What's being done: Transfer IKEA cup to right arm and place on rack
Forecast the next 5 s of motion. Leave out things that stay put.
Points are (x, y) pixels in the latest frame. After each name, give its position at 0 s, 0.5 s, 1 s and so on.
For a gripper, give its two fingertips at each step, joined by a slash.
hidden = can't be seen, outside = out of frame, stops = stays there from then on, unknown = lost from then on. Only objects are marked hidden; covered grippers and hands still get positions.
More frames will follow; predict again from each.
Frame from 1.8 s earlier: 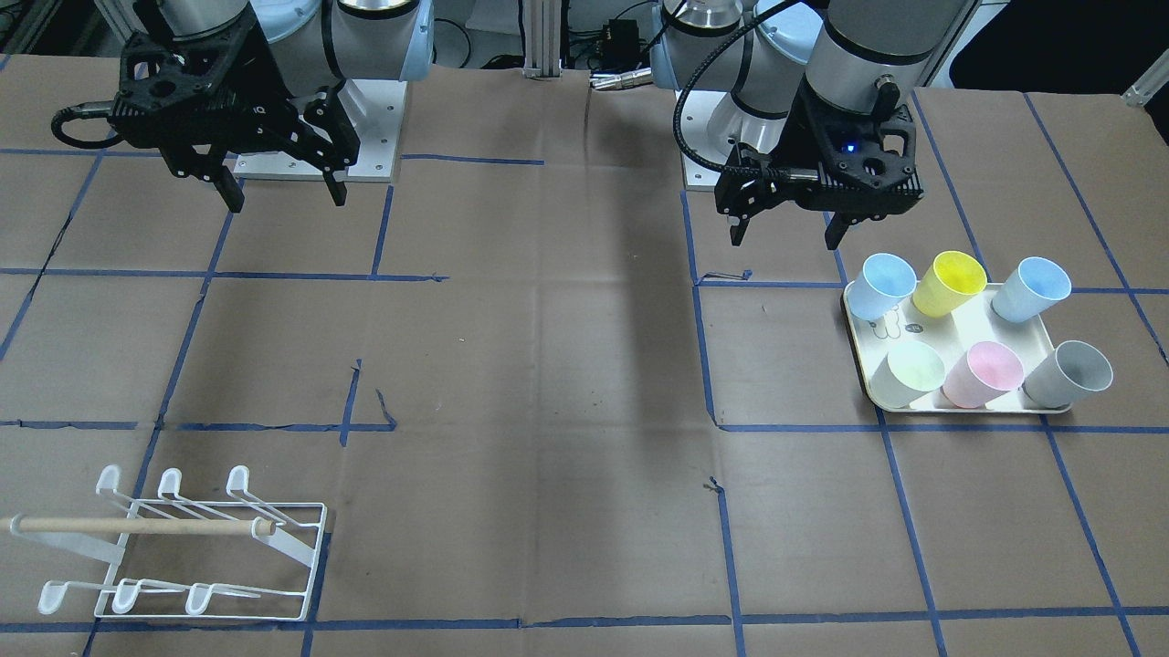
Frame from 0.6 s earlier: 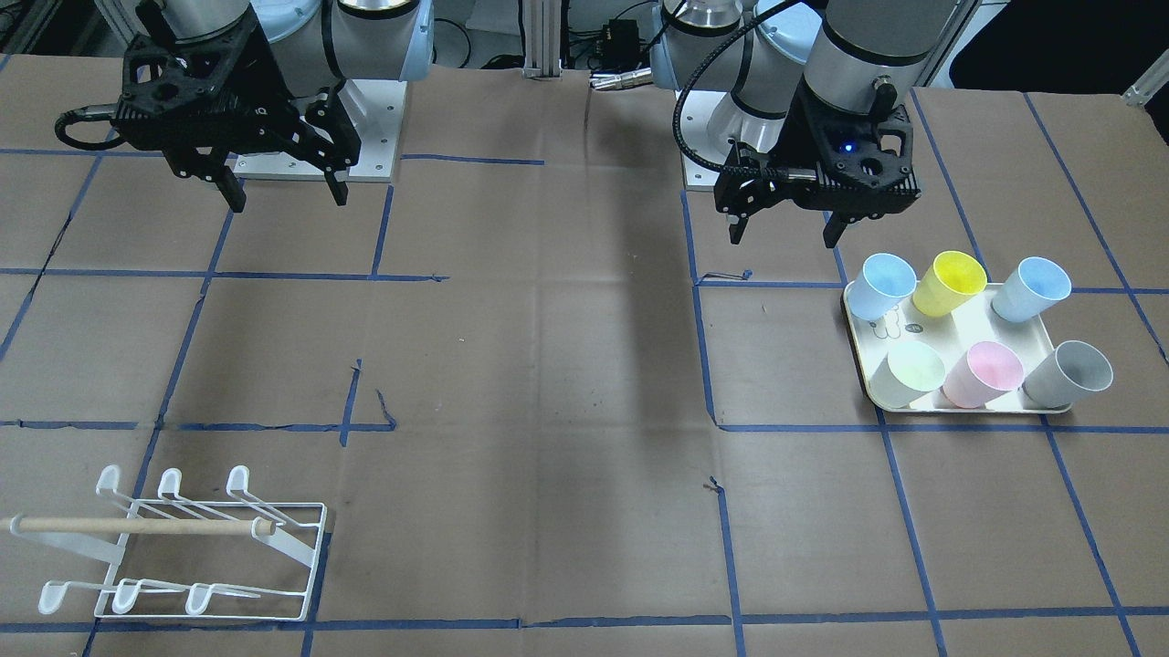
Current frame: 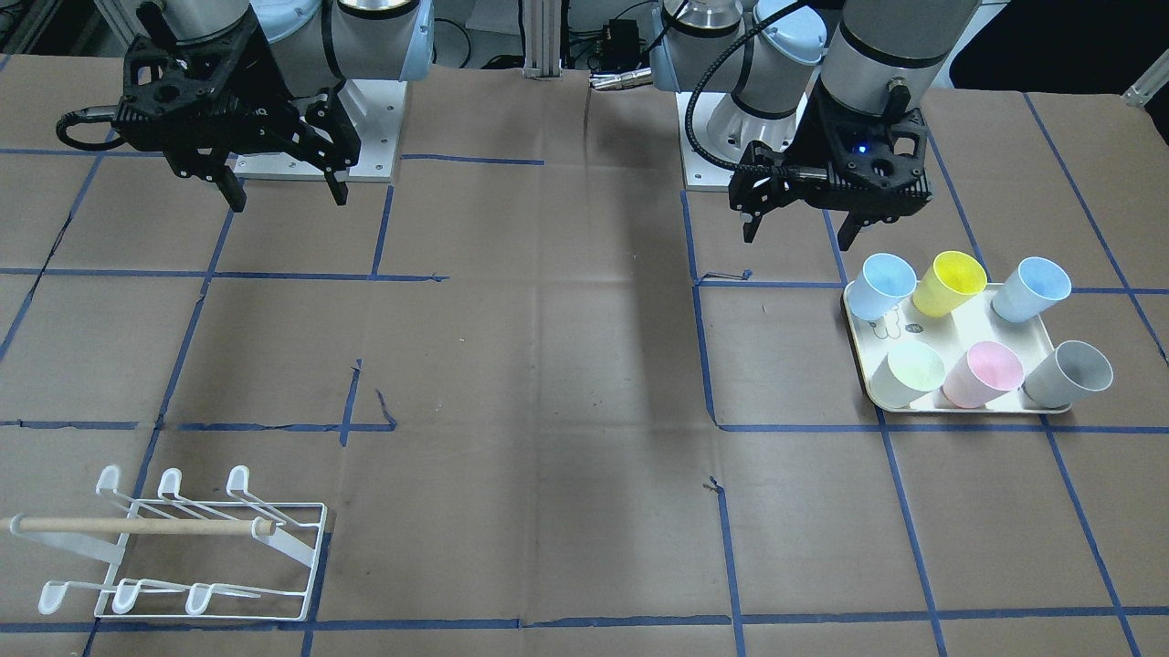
pale whitish cup: (906, 374) (906, 374) (906, 374) (906, 374) (906, 374) (906, 374) (906, 374) (916, 370) (963, 354) (992, 355) (960, 411)
robot's left gripper: (839, 246)/(753, 239) (920, 250)/(840, 243) (971, 255)/(897, 248) (967, 302)/(897, 297) (948, 357)/(883, 352) (919, 357)/(857, 352) (906, 356)/(857, 353) (888, 357)/(883, 356) (927, 349)/(925, 349) (987, 316)/(985, 316) (972, 357)/(970, 356)

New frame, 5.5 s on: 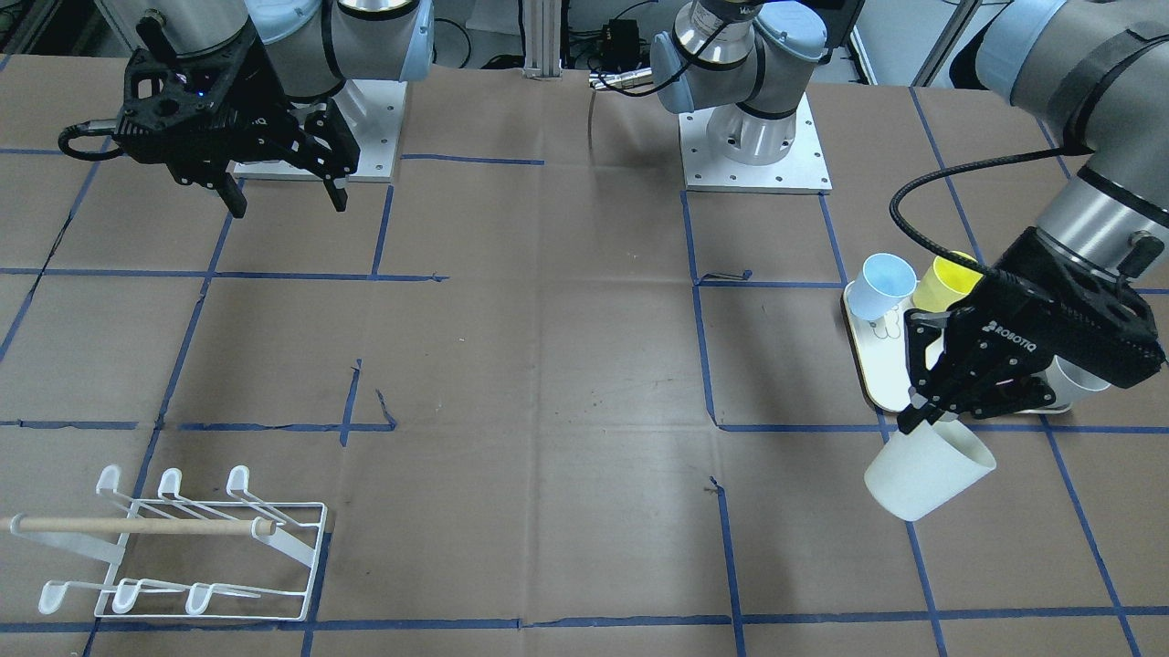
pale whitish cup: (928, 469) (794, 438) (661, 406) (577, 375) (547, 359) stops
robot's left gripper: (901, 432)/(899, 431) (776, 427)/(773, 425) (653, 369)/(652, 367) (568, 334)/(567, 332) (548, 320)/(547, 318) stops
robot's right gripper: (340, 206)/(249, 212) (339, 205)/(248, 212) (350, 208)/(259, 218) (367, 259)/(283, 263) (358, 290)/(304, 295) (390, 265)/(378, 287) (409, 255)/(404, 277) (445, 262)/(445, 272) (470, 298)/(467, 297) (497, 330)/(490, 326) (514, 351)/(503, 344)

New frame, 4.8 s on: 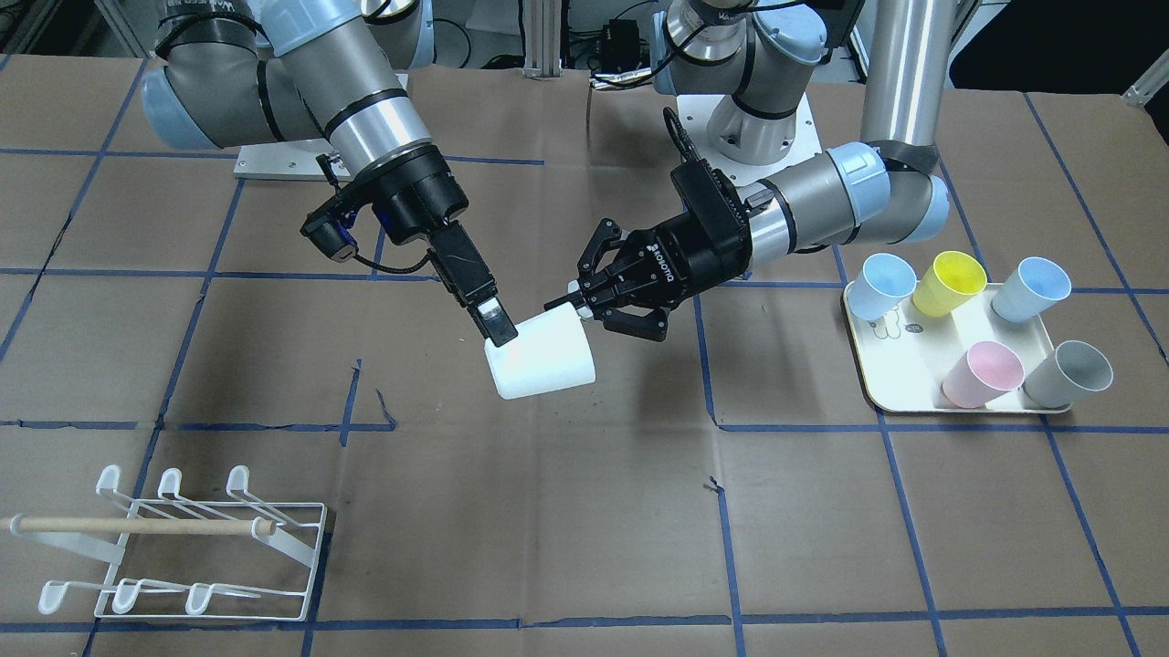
pale whitish cup: (541, 354) (541, 354) (541, 354) (541, 354) (542, 353) (536, 355) (500, 371) (465, 387) (365, 431) (237, 500) (156, 574)
robot's left gripper: (547, 319)/(546, 317) (547, 319)/(546, 317) (547, 319)/(546, 316) (547, 318)/(546, 316) (547, 318)/(545, 313) (560, 337)/(539, 291) (619, 358)/(577, 279) (723, 400)/(665, 322) (805, 494)/(724, 444) (794, 493)/(708, 472) (803, 332)/(720, 321)
robot's right gripper: (509, 343)/(500, 337) (523, 365)/(511, 356) (533, 375)/(519, 364) (538, 379)/(525, 369) (540, 381)/(529, 372) (540, 381)/(528, 372) (538, 382)/(526, 374) (489, 407)/(479, 399) (384, 448)/(356, 450) (257, 519)/(196, 523) (178, 605)/(94, 609)

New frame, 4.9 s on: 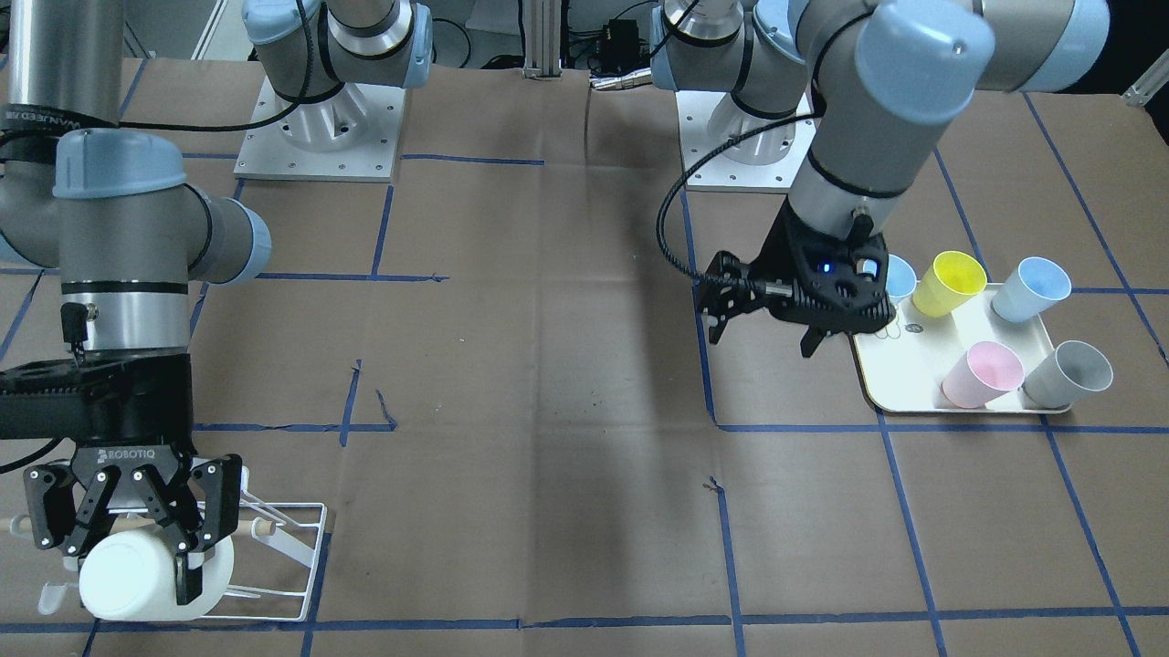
pale whitish cup: (155, 573) (161, 583) (167, 593) (173, 603) (194, 605) (212, 606) stops
light blue cup: (880, 287) (880, 287) (880, 287) (880, 287) (880, 287) (880, 287) (880, 287) (880, 287) (881, 289) (887, 292) (908, 298)
robot's left gripper: (801, 352)/(718, 341) (820, 244)/(739, 235) (859, 229)/(779, 226) (911, 208)/(838, 204) (953, 206)/(887, 201) (947, 219)/(885, 213) (918, 252)/(859, 247) (901, 271)/(845, 266) (898, 277)/(846, 273) (879, 278)/(861, 276) (884, 281)/(883, 281)
robot's right gripper: (186, 597)/(103, 600) (156, 644)/(68, 648) (177, 636)/(94, 640) (203, 627)/(127, 630) (224, 618)/(121, 623) (224, 617)/(117, 622) (251, 591)/(136, 601) (306, 525)/(189, 538) (416, 469)/(319, 487) (468, 419)/(416, 433) (500, 401)/(473, 409)

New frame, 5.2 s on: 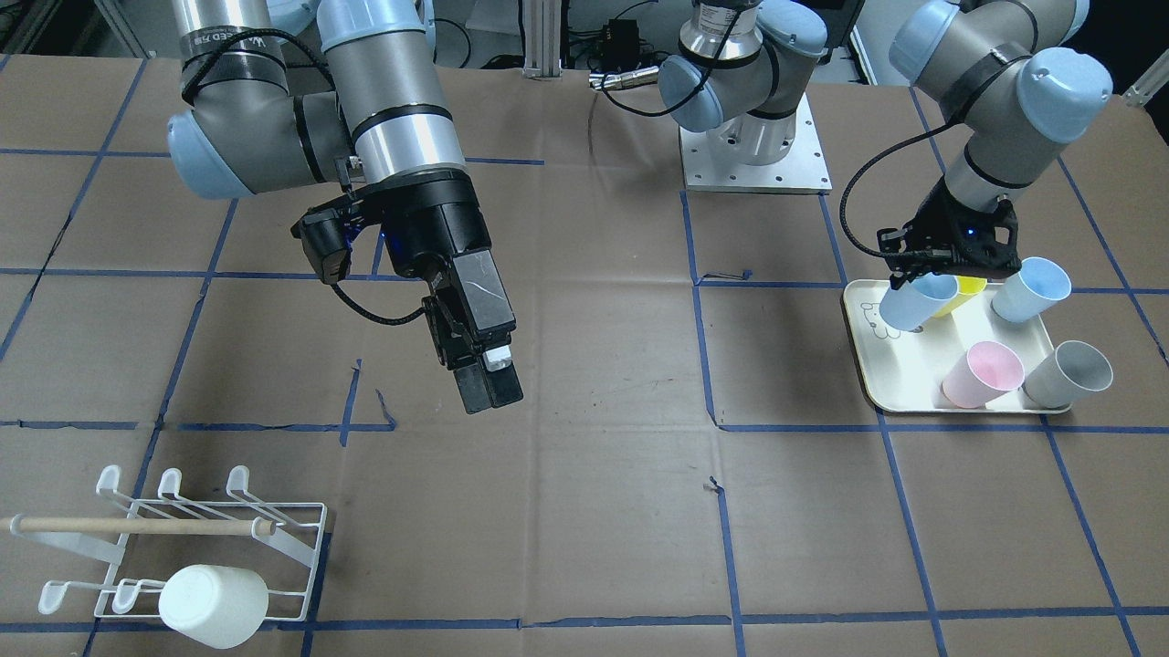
light blue cup: (917, 301) (977, 307) (1034, 313) (940, 350) (846, 386) (752, 414) (657, 401) (595, 400) (572, 403) (564, 391) (560, 385)
robot's left gripper: (897, 284)/(895, 284) (979, 275)/(977, 275) (1010, 327)/(1008, 326) (965, 409)/(963, 407) (853, 400)/(851, 398) (718, 361)/(717, 358) (654, 357)/(653, 355) (592, 361)/(592, 359) (581, 370)/(580, 368) (569, 353)/(568, 350) (567, 348)/(566, 346)
robot's right gripper: (505, 399)/(481, 406) (505, 397)/(482, 404) (497, 384)/(480, 393) (460, 328)/(461, 343) (488, 316)/(488, 330) (483, 319)/(484, 333) (473, 338)/(476, 346) (500, 361)/(498, 363) (506, 368)/(506, 370) (528, 394)/(525, 391) (542, 399)/(537, 396)

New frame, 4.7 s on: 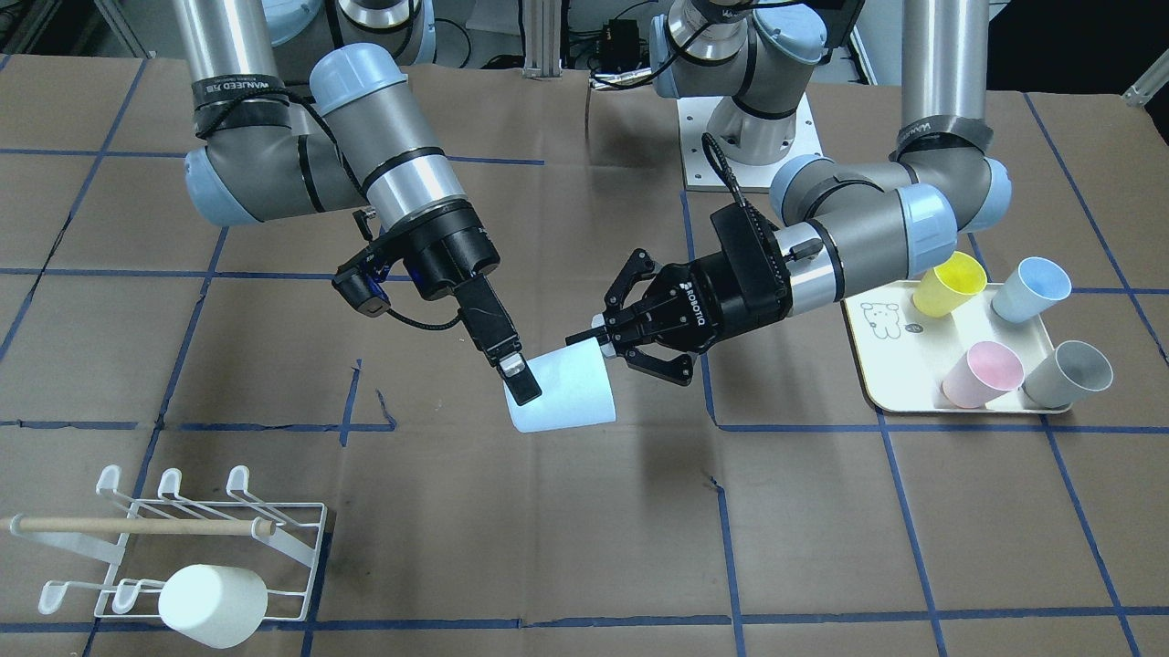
light blue cup: (561, 387) (559, 384) (561, 383) (563, 382) (564, 382) (563, 383) (449, 414) (324, 447) (200, 481) (117, 517) (44, 553)
robot's left gripper: (568, 350)/(567, 347) (567, 348)/(566, 346) (567, 348)/(567, 345) (568, 349)/(567, 344) (586, 376)/(566, 324) (623, 387)/(585, 299) (737, 392)/(680, 307) (835, 445)/(756, 386) (865, 445)/(781, 417) (863, 363)/(778, 351) (848, 274)/(762, 268)
robot's right gripper: (534, 399)/(530, 395) (547, 398)/(540, 395) (556, 400)/(549, 397) (562, 400)/(555, 398) (563, 400)/(556, 397) (558, 403)/(552, 400) (480, 437)/(479, 434) (362, 468)/(345, 474) (225, 493)/(175, 501) (87, 527)/(9, 531) (9, 586)/outside

